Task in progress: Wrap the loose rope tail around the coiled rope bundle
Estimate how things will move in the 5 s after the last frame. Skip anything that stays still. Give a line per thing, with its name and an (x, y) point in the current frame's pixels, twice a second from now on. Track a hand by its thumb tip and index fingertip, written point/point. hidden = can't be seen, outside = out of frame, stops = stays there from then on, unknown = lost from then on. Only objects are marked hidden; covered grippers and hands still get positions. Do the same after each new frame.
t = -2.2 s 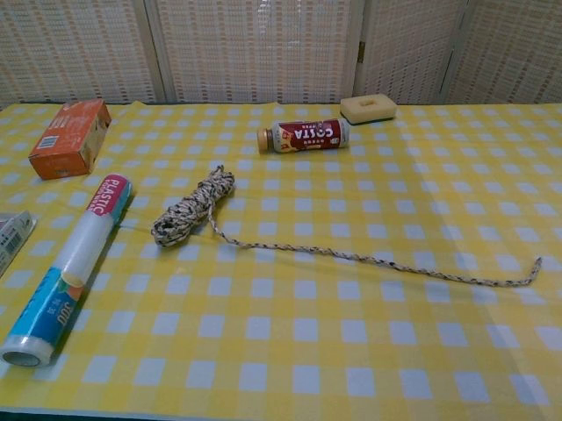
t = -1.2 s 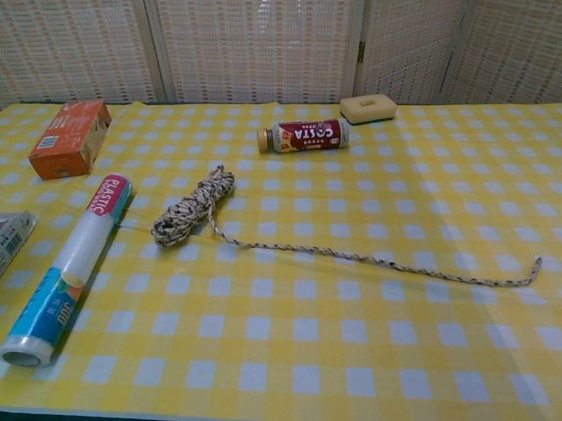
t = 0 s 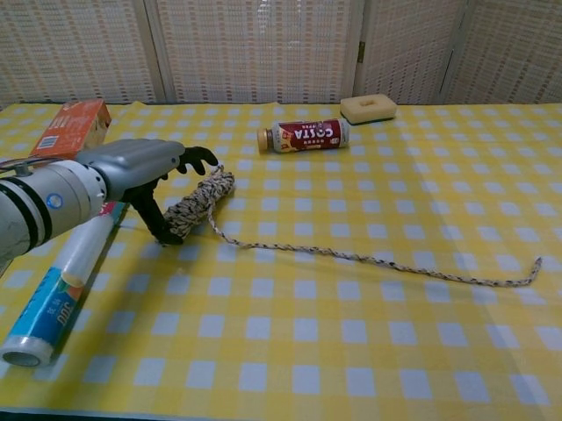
speckled rope bundle with tail: (205, 210) (205, 210) (205, 210) (206, 209) (210, 202) (219, 184) (233, 178) (234, 187) (233, 192) (232, 195) (228, 196)
left robot hand: (182, 241)/(216, 164) (182, 242)/(204, 181) (184, 235)/(200, 189) (186, 229)/(199, 190) (190, 219)/(201, 182) (196, 200)/(210, 159) (208, 201)/(229, 155) (208, 210)/(229, 164) (207, 215)/(228, 169) (206, 218)/(227, 173) (202, 219)/(223, 174)
right robot hand: outside outside outside outside outside outside (536, 226)/(514, 215) (513, 257)/(495, 249) (504, 273)/(492, 267) (501, 284)/(494, 280) (498, 287)/(493, 281)

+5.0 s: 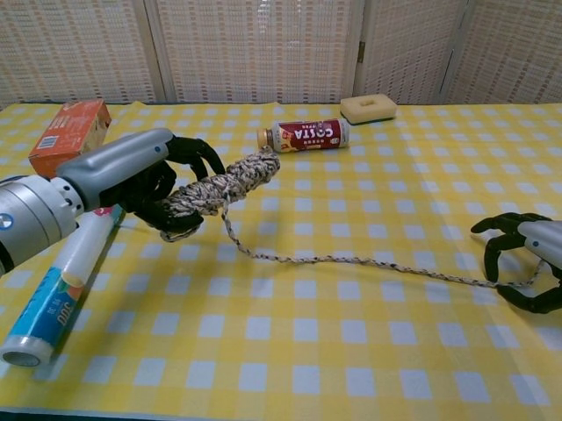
speckled rope bundle with tail: (228, 196) (228, 187) (251, 159) (313, 158) (340, 183) (320, 190) (281, 150) (253, 80) (257, 24) (311, 37) (347, 110)
left robot hand: (202, 219)/(223, 174) (203, 210)/(222, 165) (223, 182)/(247, 128) (277, 193)/(315, 128) (311, 223)/(348, 163) (305, 222)/(326, 175) (274, 170)/(276, 132) (247, 90)/(239, 57) (240, 21)/(246, 8) (283, 45)/(301, 12) (316, 136)/(344, 78)
right robot hand: (498, 287)/(493, 281) (496, 286)/(492, 280) (489, 227)/(487, 221) (426, 130)/(425, 123) (364, 47)/(363, 42) (353, 3)/(350, 0) (402, 26)/(399, 22) (446, 100)/(445, 93) (434, 151)/(434, 145) (393, 136)/(394, 130) (352, 90)/(354, 83)

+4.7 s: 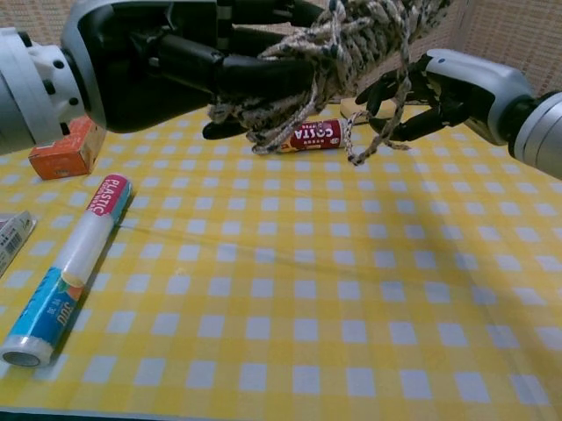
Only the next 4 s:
speckled rope bundle with tail: (342, 57) (350, 146) (313, 159) (295, 147) (261, 98) (255, 46) (265, 35) (256, 25) (240, 31)
left robot hand: (313, 75)/(332, 19) (318, 176)/(351, 117) (292, 187)/(314, 139) (289, 167)/(292, 128) (257, 110)/(251, 85) (237, 48)/(224, 26) (239, 27)/(223, 5) (223, 15)/(211, 0) (209, 21)/(198, 0)
right robot hand: (370, 120)/(371, 113) (340, 70)/(342, 62) (338, 47)/(339, 39) (318, 47)/(319, 39) (338, 77)/(340, 69) (362, 106)/(363, 99) (369, 113)/(367, 36) (440, 90)/(448, 0) outside

